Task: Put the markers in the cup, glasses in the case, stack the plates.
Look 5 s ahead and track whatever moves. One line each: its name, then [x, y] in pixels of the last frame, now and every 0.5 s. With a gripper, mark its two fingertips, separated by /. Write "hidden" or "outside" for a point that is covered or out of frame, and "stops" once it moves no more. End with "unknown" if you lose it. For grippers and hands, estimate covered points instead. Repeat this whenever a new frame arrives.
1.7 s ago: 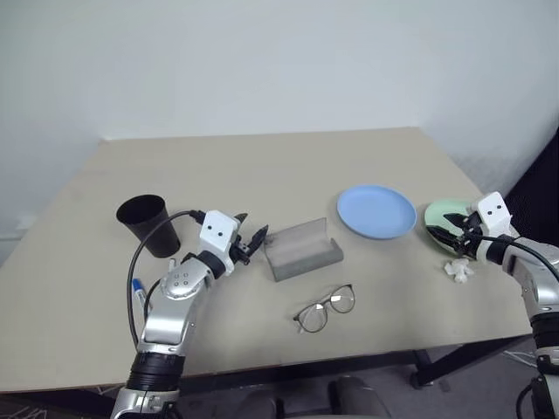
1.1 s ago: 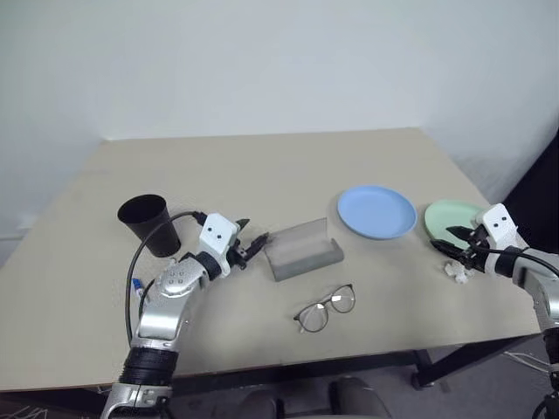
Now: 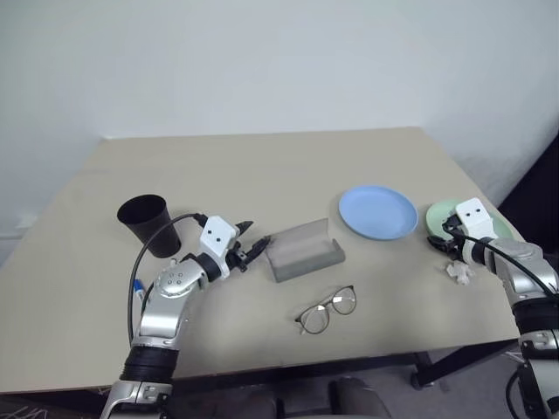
green plate: [468, 226] [471, 224] [448, 207] [402, 190] [381, 203] [380, 206] [379, 209] stops
crumpled white tissue: [459, 271] [459, 271] [459, 271] [459, 271] [459, 271] [459, 271] [459, 271] [459, 271] [461, 269] [431, 239] [397, 214]
left gripper: [253, 221]/[271, 237] [255, 220]/[273, 235] [257, 219]/[275, 234] [260, 218]/[278, 232] [264, 218]/[281, 232] [267, 218]/[284, 233] [270, 219]/[287, 234] stops
right gripper: [427, 238]/[444, 224] [435, 231]/[442, 219] [422, 218]/[425, 210] [385, 211]/[391, 205] [369, 225]/[377, 217] [395, 239]/[409, 224] [421, 254]/[441, 232] [441, 272]/[462, 247] [456, 269]/[465, 259] [426, 238]/[431, 233] [389, 212]/[396, 204]

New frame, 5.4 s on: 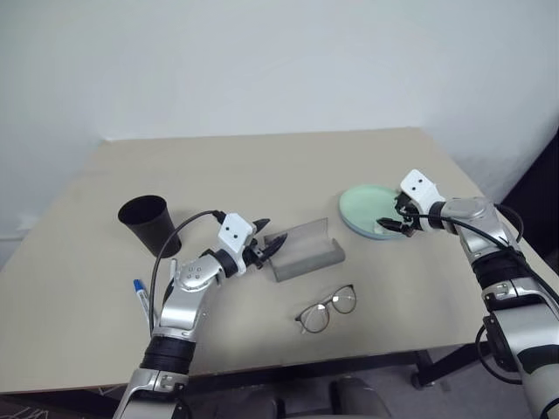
eyeglasses: [327, 309] [327, 309] [327, 309] [327, 309] [329, 309] [331, 309] [335, 295] [324, 278] [313, 260] [309, 251] [310, 254]
left gripper: [270, 219]/[287, 233] [286, 217]/[301, 233] [312, 249]/[320, 268] [331, 278]/[334, 298] [331, 286]/[333, 300] [332, 295]/[332, 303] [334, 289]/[334, 292] [323, 271]/[323, 275] [312, 254]/[312, 258] [309, 243]/[309, 248] [313, 242]/[314, 251]
right gripper: [376, 221]/[396, 198] [376, 226]/[392, 197] [379, 230]/[396, 201] [378, 234]/[397, 206] [377, 245]/[393, 218] [376, 257]/[390, 229] [376, 266]/[387, 238] stops

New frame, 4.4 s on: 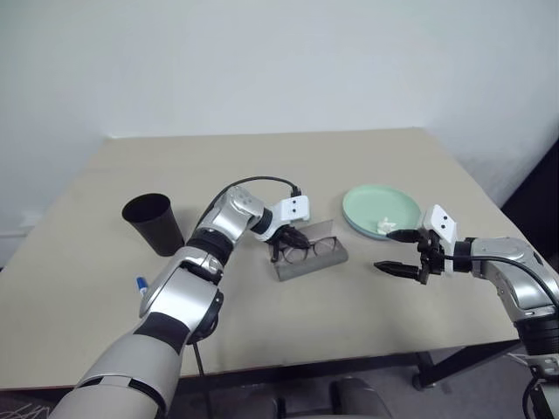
gray glasses case: [307, 251] [307, 251] [308, 251] [308, 251] [308, 251] [309, 257] [309, 251] [310, 251] [313, 261] stops
left gripper: [308, 244]/[308, 247] [312, 242]/[313, 251] [316, 241]/[319, 254] [318, 223]/[320, 235] [297, 222]/[298, 225] [315, 236]/[315, 240] [335, 230]/[335, 234] [293, 224]/[294, 228] [312, 250]/[313, 254] [320, 231]/[321, 235] [262, 201]/[265, 202]

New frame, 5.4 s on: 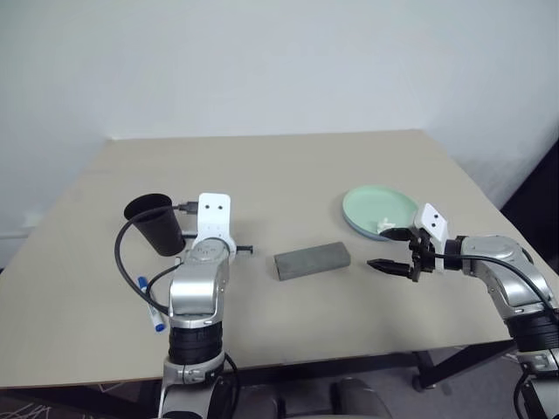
white marker with black cap: [174, 282] hidden hidden hidden [231, 221] [176, 179] [129, 161] hidden hidden hidden hidden
left gripper: [215, 218]/[219, 218] [171, 248]/[204, 251] [161, 269]/[190, 267] [172, 279]/[177, 279] [213, 238]/[218, 238] [174, 179]/[180, 179] [126, 160]/[134, 159] [116, 162]/[141, 161] [105, 180]/[133, 174] [115, 257]/[144, 249] [136, 243]/[160, 238]
right gripper: [367, 262]/[379, 234] [368, 260]/[380, 231] [362, 259]/[373, 231] [362, 258]/[374, 231] [361, 257]/[373, 230] [359, 257]/[371, 230] stops

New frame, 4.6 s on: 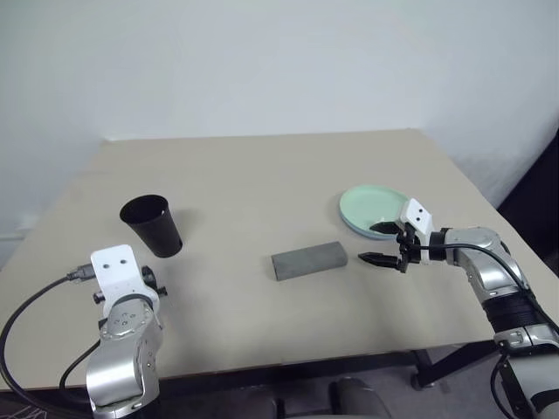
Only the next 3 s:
white marker with blue cap: hidden hidden hidden [161, 161] [134, 169] hidden [146, 223]
left gripper: [118, 275]/[147, 267] [141, 234]/[164, 230] [164, 194]/[180, 194] [155, 145]/[167, 147] [127, 152]/[139, 153] [123, 148]/[155, 151] [231, 172]/[252, 182]
right gripper: [357, 256]/[369, 228] [357, 256]/[369, 228] [357, 256]/[369, 228] [357, 256]/[369, 228] [357, 255]/[370, 228] [357, 255]/[369, 227] [366, 250]/[381, 223]

